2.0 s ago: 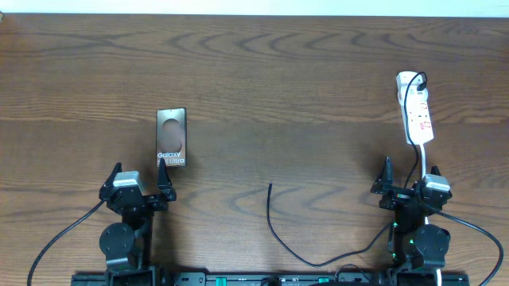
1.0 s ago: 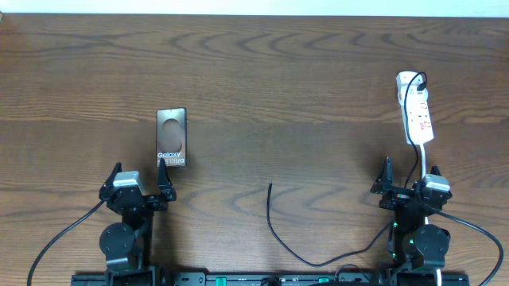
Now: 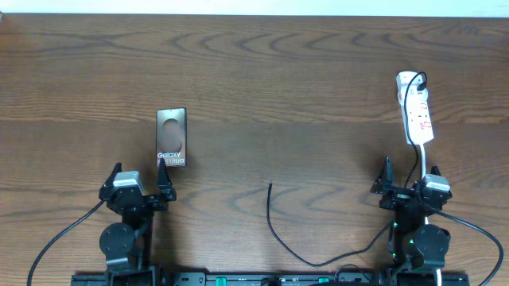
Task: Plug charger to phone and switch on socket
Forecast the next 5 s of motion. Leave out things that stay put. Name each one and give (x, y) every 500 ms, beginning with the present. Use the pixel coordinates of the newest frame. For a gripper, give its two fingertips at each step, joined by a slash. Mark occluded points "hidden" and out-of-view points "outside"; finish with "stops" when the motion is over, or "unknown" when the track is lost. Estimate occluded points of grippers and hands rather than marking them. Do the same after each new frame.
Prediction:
robot's left gripper: (122, 164)/(163, 164) (122, 164)/(163, 164) (122, 164)/(163, 164) (122, 164)/(164, 164) (117, 147)/(160, 146) (119, 120)/(160, 116) (127, 119)/(165, 114) (133, 119)/(172, 114) (147, 132)/(184, 129) (151, 140)/(186, 137) (154, 140)/(188, 137)

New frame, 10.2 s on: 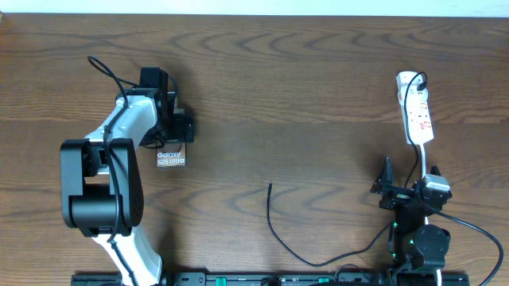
Galaxy smartphone: (171, 137) (171, 138) (170, 138) (170, 138) (170, 138) (170, 138) (170, 138) (170, 138) (171, 138) (173, 134) (182, 121)
robot's left gripper: (156, 140)/(189, 138) (156, 139)/(189, 138) (158, 139)/(187, 138) (160, 139)/(186, 138) (160, 139)/(186, 138) (160, 139)/(186, 137) (160, 138)/(186, 137) (160, 138)/(186, 137) (160, 139)/(186, 138) (161, 135)/(187, 133) (172, 121)/(198, 117)

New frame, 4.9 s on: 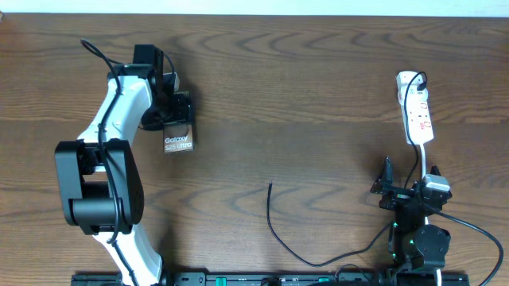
Galaxy smartphone: (177, 122) (203, 114) (226, 96) (233, 86) (234, 81) (234, 76) stops
robot's left gripper: (168, 123)/(194, 119) (196, 116)/(217, 104) (224, 102)/(233, 81) (230, 97)/(236, 73) (232, 88)/(235, 62) (232, 88)/(235, 62) (232, 88)/(235, 62) (232, 88)/(235, 61) (233, 87)/(235, 58) stops

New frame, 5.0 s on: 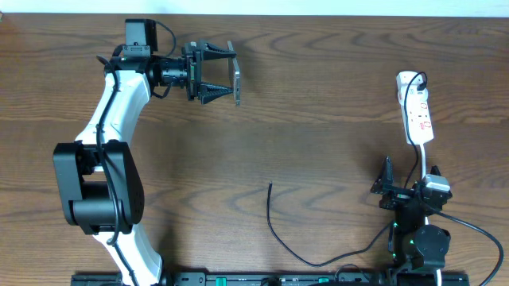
Galaxy smartphone: (234, 73) (234, 72) (233, 71) (231, 71) (227, 70) (230, 74) (242, 80) (254, 84) (262, 85) (265, 87) (269, 88)
robot's left gripper: (234, 86)/(235, 57) (234, 86)/(235, 57) (233, 84)/(235, 56) (230, 82)/(234, 56) (225, 81)/(231, 55) (226, 86)/(234, 60) (245, 94)/(256, 68) (255, 99)/(265, 72) (263, 103)/(274, 76) (265, 104)/(276, 77) (269, 104)/(280, 78)
robot's right gripper: (388, 159)/(431, 167) (388, 159)/(431, 167) (386, 158)/(429, 166) (380, 158)/(425, 159) (353, 117)/(389, 109) (285, 100)/(309, 93) (263, 107)/(286, 98) (261, 105)/(288, 97) (260, 102)/(288, 97) (262, 98)/(287, 101) (264, 103)/(285, 107)

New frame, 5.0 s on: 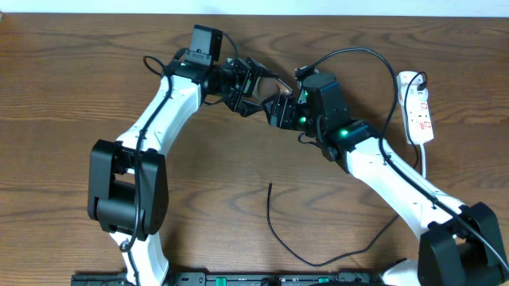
Galaxy smartphone: (269, 88) (273, 90) (273, 90) (273, 90) (279, 86) (290, 78) (286, 65) (269, 54) (262, 52) stops
robot's left gripper: (269, 104)/(280, 78) (272, 105)/(284, 79) (272, 105)/(284, 79) (272, 105)/(284, 79) (270, 107)/(283, 74) (261, 96)/(271, 63) (242, 67)/(249, 36) (246, 53)/(254, 22) (256, 52)/(262, 19) (257, 45)/(261, 25) (258, 36)/(259, 32)
robot's right gripper: (264, 103)/(285, 107) (266, 103)/(282, 106) (269, 100)/(277, 101) (275, 101)/(275, 101) (277, 100)/(277, 100) (292, 84)/(293, 84) (284, 67)/(284, 68) (268, 59)/(268, 59) (263, 55)/(263, 55) (259, 56)/(259, 57) (258, 59)/(258, 59)

